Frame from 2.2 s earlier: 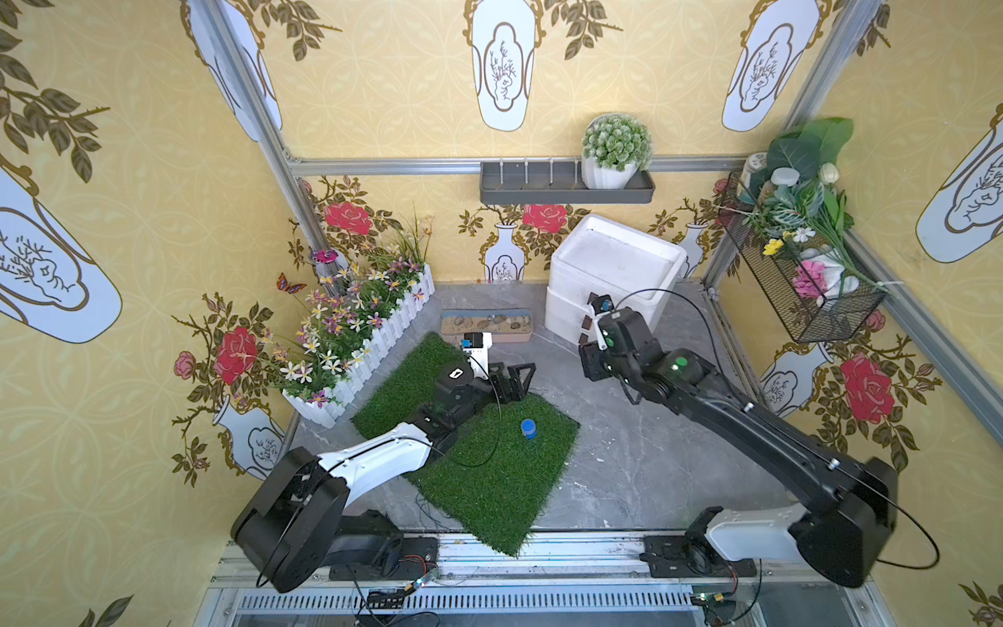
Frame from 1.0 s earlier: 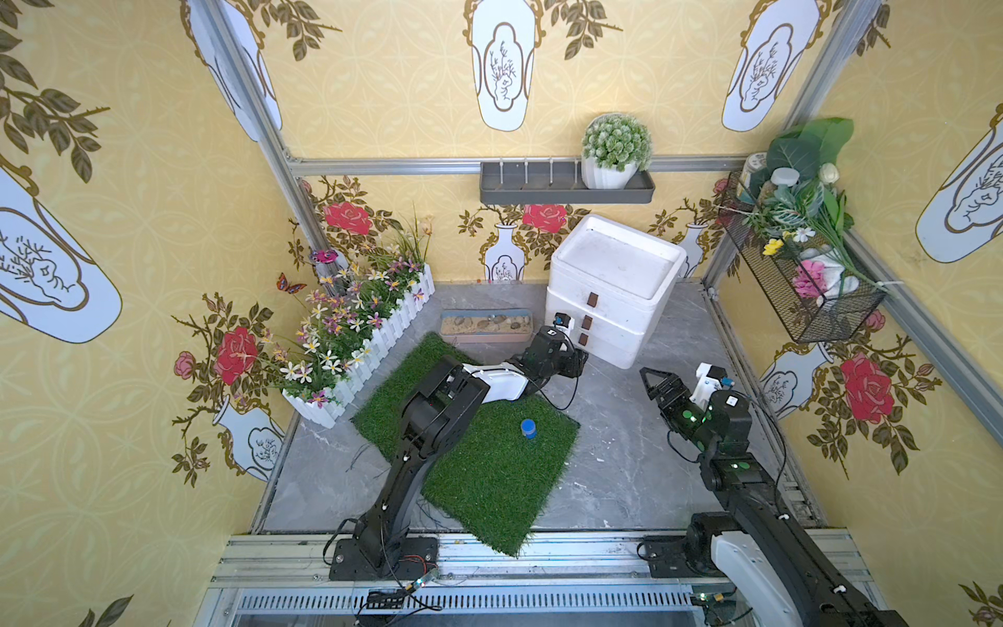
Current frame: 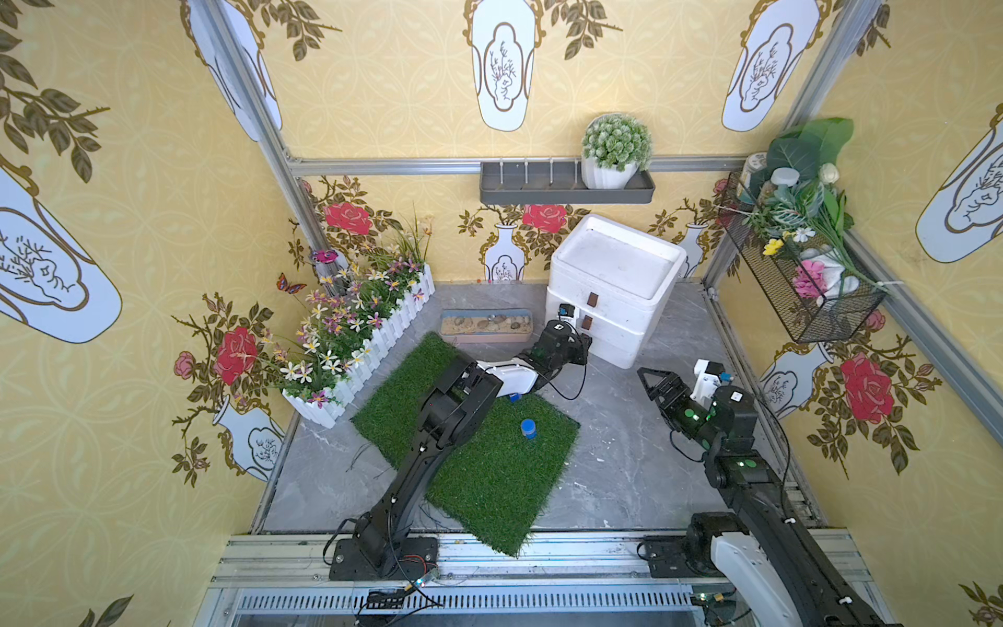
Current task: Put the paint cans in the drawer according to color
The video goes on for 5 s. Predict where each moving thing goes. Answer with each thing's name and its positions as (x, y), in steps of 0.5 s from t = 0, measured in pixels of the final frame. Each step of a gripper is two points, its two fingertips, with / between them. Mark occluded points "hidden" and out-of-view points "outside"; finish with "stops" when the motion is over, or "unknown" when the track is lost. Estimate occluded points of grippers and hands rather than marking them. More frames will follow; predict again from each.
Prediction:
white drawer with brown handle: (594, 334) (594, 334) (594, 334) (594, 334) (596, 332) (593, 337) (586, 347) stops
robot's left gripper: (585, 338)/(592, 339) (591, 341)/(592, 341) (577, 349)/(586, 350) (580, 342)/(594, 342) (584, 337)/(592, 337) (588, 339)/(589, 339) (574, 367)/(575, 367) (548, 357)/(568, 363) (468, 384)/(504, 388) (430, 399)/(468, 391) (427, 400)/(465, 391)
robot's right gripper: (639, 370)/(653, 391) (639, 371)/(653, 393) (639, 372)/(654, 393) (641, 372)/(655, 393) (641, 372)/(656, 393) (642, 371)/(657, 393) (643, 369)/(658, 390) (621, 363)/(634, 379) (533, 401)/(562, 404) (519, 428)/(547, 417) (518, 434)/(537, 425)

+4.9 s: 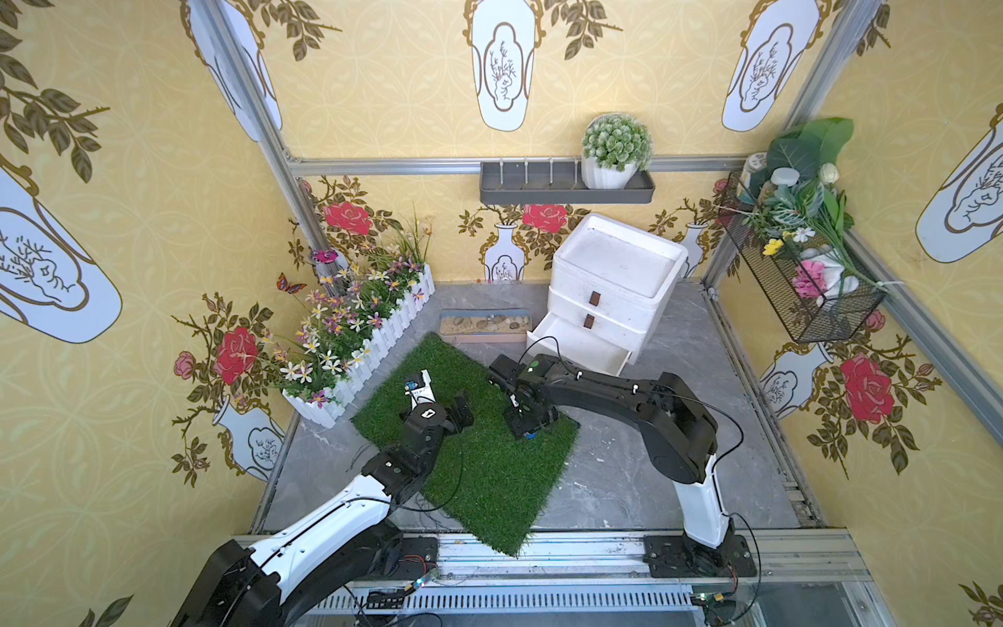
blue paint can: (528, 428) (530, 429) hidden (600, 362) (589, 361) (586, 350) (583, 332) (580, 324) hidden hidden hidden
blue paint can: (514, 393) (514, 393) (514, 393) (514, 393) (514, 393) hidden hidden hidden hidden (570, 342) (570, 342)
robot's left gripper: (427, 400)/(465, 391) (428, 402)/(465, 393) (441, 399)/(477, 391) (457, 396)/(490, 390) (496, 388)/(519, 383) (505, 395)/(530, 394) (508, 396)/(523, 395) (518, 380)/(532, 378) (561, 335)/(572, 329) (555, 326)/(577, 317) (471, 380)/(508, 382)
robot's right gripper: (517, 434)/(538, 424) (526, 432)/(538, 426) (575, 376)/(589, 373) (590, 352)/(613, 347) (602, 389)/(629, 390) (612, 394)/(635, 401) (613, 396)/(636, 403) (613, 396)/(636, 403) (614, 397)/(637, 405) (606, 399)/(629, 406) (540, 388)/(555, 387)

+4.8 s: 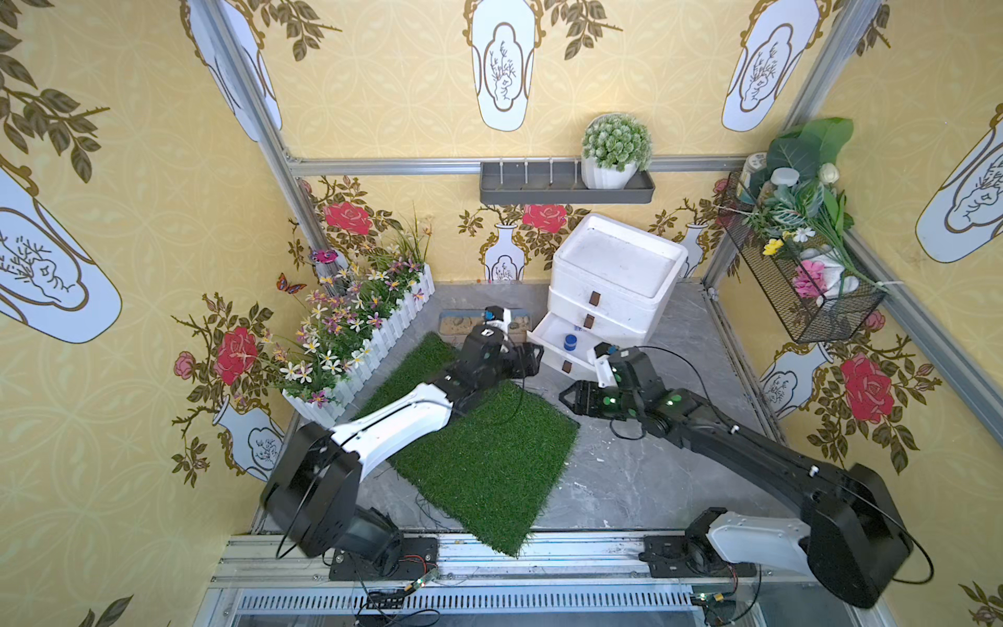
white drawer with brown handle: (580, 353) (580, 353) (581, 351) (588, 342) (593, 336) stops
robot's left gripper: (515, 350)/(543, 349) (451, 393)/(488, 392) (449, 389)/(486, 388) (449, 384)/(488, 384) (450, 383)/(489, 382) (448, 384)/(487, 383) (448, 384)/(487, 383) (443, 385)/(483, 384) (442, 386)/(482, 385) (434, 373)/(475, 374) (414, 379)/(458, 380)
robot's right gripper: (560, 397)/(578, 401) (544, 385)/(553, 382) (566, 373)/(571, 370) (589, 361)/(594, 357) (594, 346)/(600, 341) (589, 344)/(593, 340) (585, 341)/(586, 340) (589, 342)/(594, 337) (590, 343)/(595, 338) (616, 353)/(631, 347) (672, 382)/(716, 394)

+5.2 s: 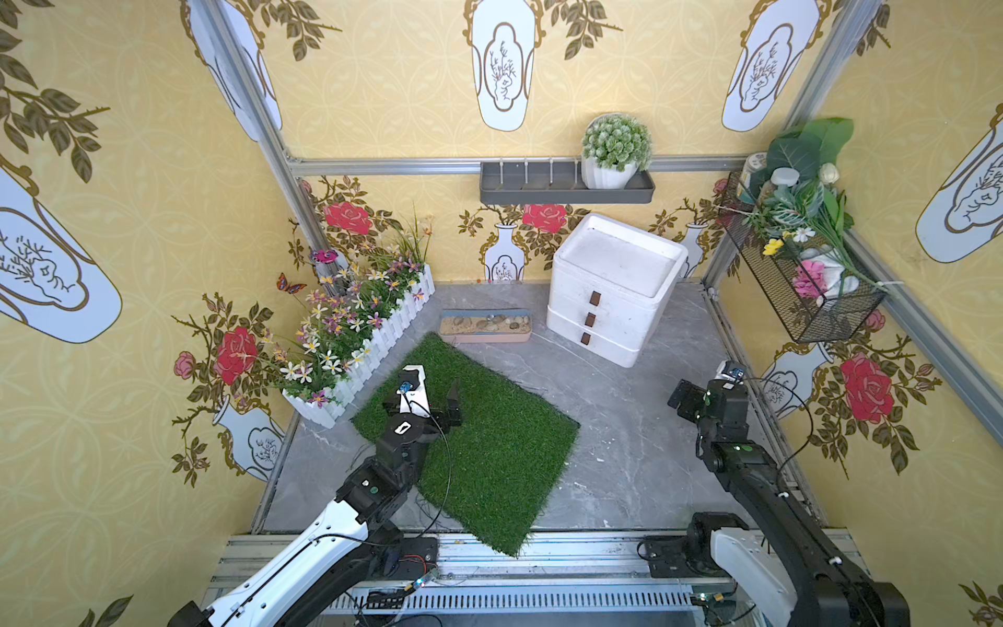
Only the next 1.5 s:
robot's left gripper: (411, 382)/(455, 382) (393, 389)/(437, 388) (375, 385)/(416, 384) (377, 381)/(418, 381)
robot's right gripper: (679, 383)/(719, 401) (657, 378)/(694, 387) (656, 376)/(695, 385) (656, 385)/(695, 392)

